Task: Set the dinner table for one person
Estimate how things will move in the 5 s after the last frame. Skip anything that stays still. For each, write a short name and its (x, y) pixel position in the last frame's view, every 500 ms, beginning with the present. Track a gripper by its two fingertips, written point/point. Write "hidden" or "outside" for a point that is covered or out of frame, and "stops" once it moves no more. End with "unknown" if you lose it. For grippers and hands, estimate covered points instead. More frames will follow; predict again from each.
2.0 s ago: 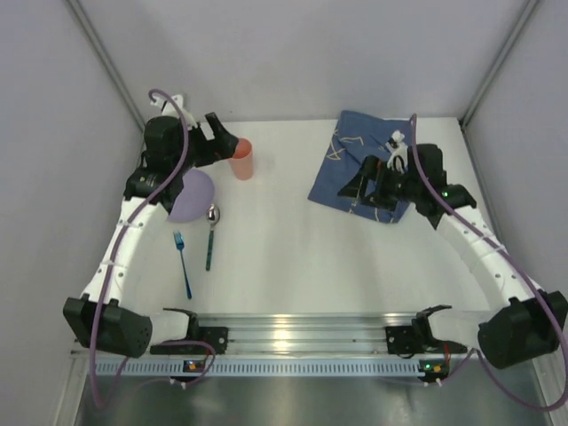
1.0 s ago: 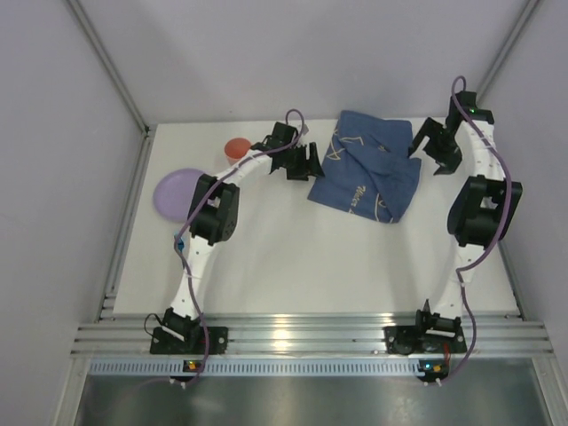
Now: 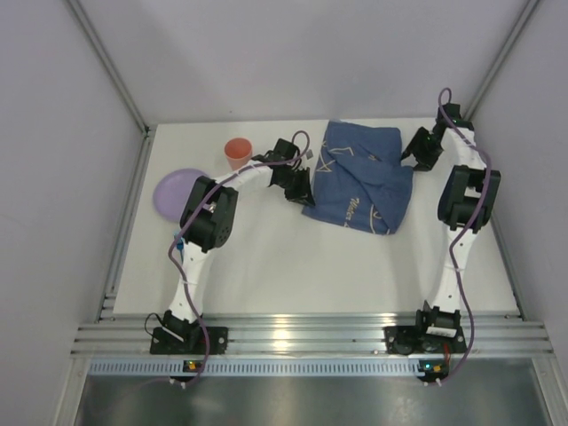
blue cloth placemat: (359, 178) (357, 179) (357, 180) (336, 207) (337, 185) (341, 192) (347, 207) (349, 215) stops
robot's left gripper: (314, 205)/(314, 205) (313, 206)/(313, 206) (285, 190)/(285, 190) (255, 214)/(255, 214) (282, 155)/(282, 155) (257, 117)/(257, 117) (240, 264)/(263, 252) (256, 220)/(277, 210) (280, 159)/(296, 153) (268, 159)/(278, 154) (280, 158)/(285, 155)
robot's right gripper: (399, 162)/(411, 170) (397, 180)/(397, 180) (438, 182)/(438, 182) (431, 238)/(431, 238) (417, 131)/(417, 131) (462, 119)/(462, 119) (420, 245)/(428, 254) (424, 213)/(443, 236) (373, 213)/(374, 214) (370, 226)/(370, 226) (371, 228)/(371, 228)

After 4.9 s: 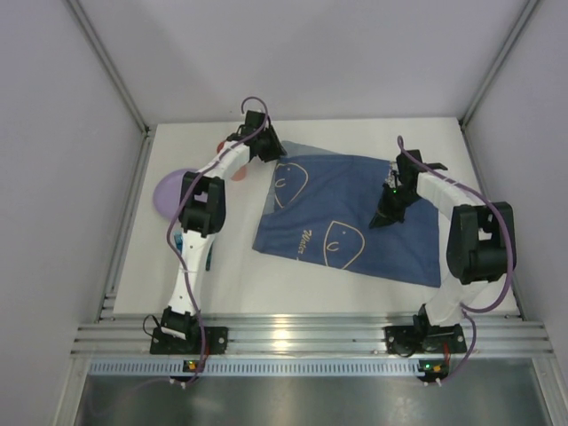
blue cloth placemat: (349, 215) (349, 215) (349, 215) (349, 213) (345, 211) (345, 211) (345, 211) (342, 213) (339, 214) stops
robot's left gripper: (279, 157)/(285, 154) (282, 159)/(282, 159) (281, 157)/(281, 157) (282, 140)/(282, 140) (268, 129)/(290, 121) (263, 149)/(288, 143) (267, 219)/(291, 217) (263, 237)/(287, 234) (245, 245)/(272, 241) (218, 169)/(247, 159) (202, 173)/(228, 164)
robot's right gripper: (371, 227)/(371, 227) (372, 229)/(372, 229) (374, 234)/(374, 234) (375, 238)/(375, 238) (374, 239)/(374, 239) (368, 220)/(368, 220) (390, 219)/(392, 219) (384, 214)/(385, 214) (369, 216)/(383, 220) (367, 189)/(392, 195) (369, 205)/(393, 210)

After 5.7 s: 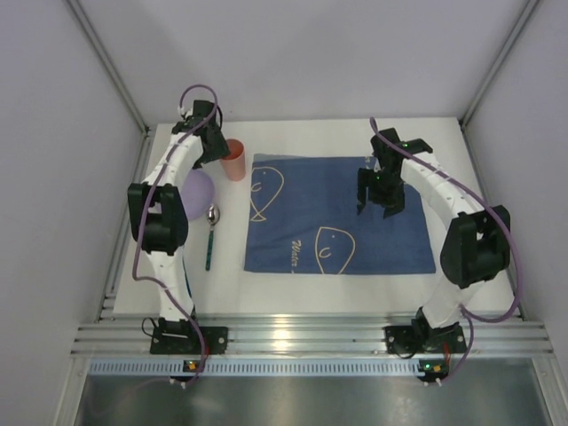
pink cup: (233, 160) (248, 150) (281, 153) (314, 166) (356, 155) (392, 155) (393, 158) stops
purple plate: (185, 195) (185, 195) (185, 195) (185, 195) (185, 195) (185, 195) (185, 195) (185, 195) (185, 192) (186, 179) (247, 176)
robot's left gripper: (203, 166)/(221, 159) (225, 152)/(227, 152) (282, 150)/(284, 150) (286, 156)/(306, 158) (218, 164)/(248, 157) (212, 182)/(241, 173) (193, 186)/(221, 172) (164, 227)/(178, 202) (164, 227)/(173, 206) (169, 199)/(169, 199) (267, 148)/(267, 148)
robot's right gripper: (360, 213)/(384, 216) (324, 178)/(348, 179) (290, 154)/(313, 153) (321, 168)/(323, 168) (388, 154)/(390, 154) (402, 163)/(404, 163) (390, 161)/(417, 168) (408, 139)/(441, 152) (404, 174)/(437, 187) (404, 174)/(437, 187) (407, 187)/(439, 202)

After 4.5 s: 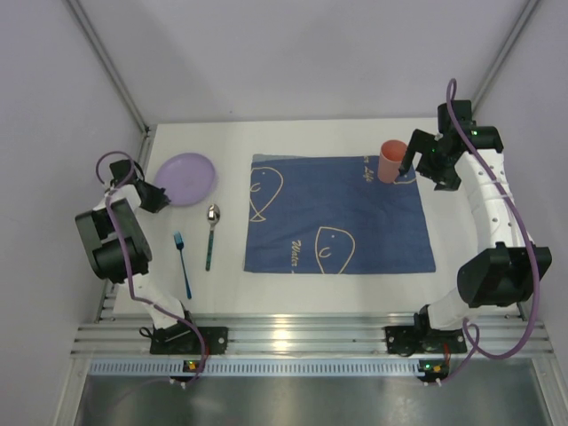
purple plate: (186, 179) (246, 176) (335, 213) (337, 216) stops
green-handled spoon: (211, 235) (211, 235) (211, 235) (211, 235) (213, 235) (222, 232) (281, 184) (324, 164) (341, 183) (364, 203) (375, 226)
robot's left gripper: (169, 201)/(169, 201) (257, 144)/(257, 144) (305, 208)/(309, 208) (245, 198)/(269, 193) (204, 235)/(227, 232) (219, 236)/(222, 235) (283, 168)/(285, 167) (326, 169)/(328, 167) (330, 176)/(332, 175) (322, 181)/(337, 173) (317, 186)/(331, 179)
robot's right gripper: (404, 174)/(437, 187) (406, 186)/(439, 201) (412, 201)/(445, 215) (407, 206)/(441, 220) (400, 210)/(434, 223) (399, 211)/(432, 223) (327, 213)/(354, 216) (323, 200)/(333, 202) (342, 205)/(342, 205) (386, 217)/(386, 217) (397, 219)/(398, 219)

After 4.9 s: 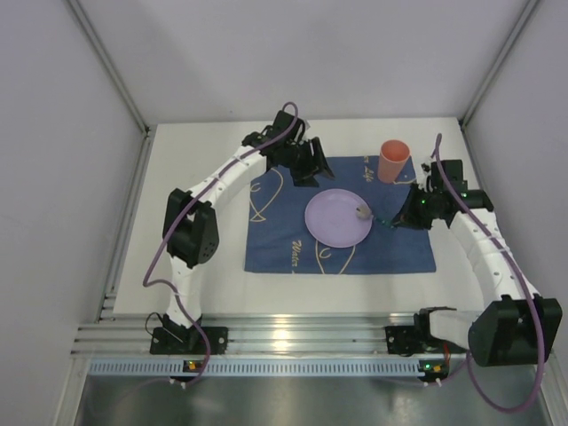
pink cup: (393, 161) (393, 161) (393, 161) (393, 161) (393, 161) (393, 161) (394, 158) (397, 150) (400, 141) stops
green-handled spoon: (378, 219) (371, 239) (373, 241) (373, 241) (373, 241) (374, 241) (379, 234) (385, 217) stops
robot's left gripper: (319, 185)/(334, 178) (315, 185)/(329, 180) (314, 188)/(327, 183) (311, 191)/(323, 186) (308, 191)/(320, 186) (309, 190)/(320, 185) (309, 188)/(318, 184) (294, 190)/(308, 184) (244, 193)/(258, 184) (240, 204)/(253, 196) (243, 204)/(256, 195)
robot's right gripper: (395, 222)/(396, 222) (396, 195)/(396, 195) (377, 234)/(401, 242) (375, 237)/(397, 238) (367, 237)/(387, 235) (373, 244)/(377, 244) (379, 234)/(382, 234) (388, 215)/(391, 215) (374, 216)/(391, 216) (386, 143)/(409, 150) (404, 113)/(420, 129)

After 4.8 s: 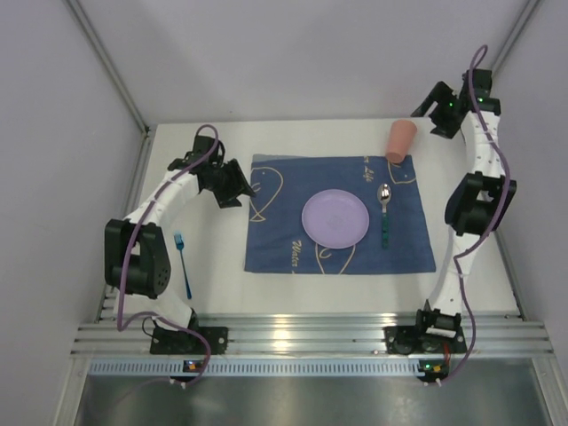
pink cup: (400, 141) (400, 141) (400, 141) (394, 144) (388, 153) (385, 160) (385, 160) (381, 164) (379, 167) (400, 156) (389, 168)
robot's left gripper: (242, 204)/(255, 195) (249, 205)/(261, 197) (256, 182)/(267, 175) (260, 177)/(270, 170) (261, 193)/(270, 186) (260, 193)/(268, 187) (256, 196)/(264, 190) (255, 198)/(264, 193) (257, 200)/(265, 195) stops
robot's right gripper: (411, 116)/(430, 131) (411, 94)/(424, 112) (409, 97)/(422, 115) (393, 107)/(404, 122) (380, 120)/(390, 133) (376, 127)/(388, 138) (398, 129)/(410, 142) (381, 148)/(393, 162) (377, 158)/(379, 159) (391, 147)/(392, 147) (379, 161)/(380, 161)

